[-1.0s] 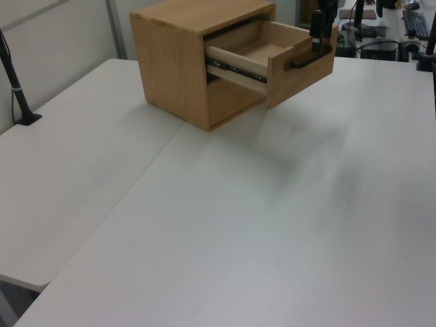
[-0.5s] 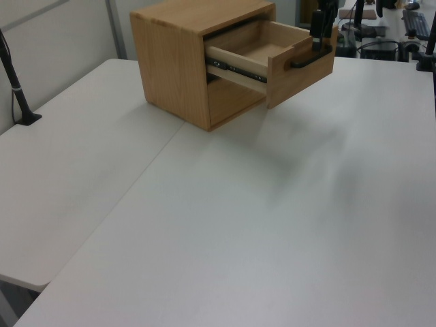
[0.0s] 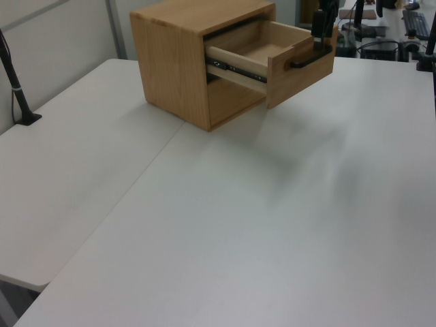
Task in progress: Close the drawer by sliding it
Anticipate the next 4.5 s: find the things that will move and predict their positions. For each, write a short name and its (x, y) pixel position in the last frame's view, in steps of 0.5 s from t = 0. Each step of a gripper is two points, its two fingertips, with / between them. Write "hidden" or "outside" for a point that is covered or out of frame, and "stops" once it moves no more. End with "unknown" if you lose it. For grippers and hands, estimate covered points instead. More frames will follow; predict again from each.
wooden drawer with black handle: (278, 60) (278, 60) (278, 60) (275, 59) (261, 55) (248, 51) (241, 47) stops
gripper: (328, 38)/(319, 50) (331, 41)/(325, 54) (330, 69)/(324, 75) (311, 70)/(311, 70) (289, 59)/(288, 59) (266, 50)/(266, 50) (251, 43)/(251, 43) (261, 42)/(260, 42) (297, 55)/(297, 55) (313, 63)/(307, 68)

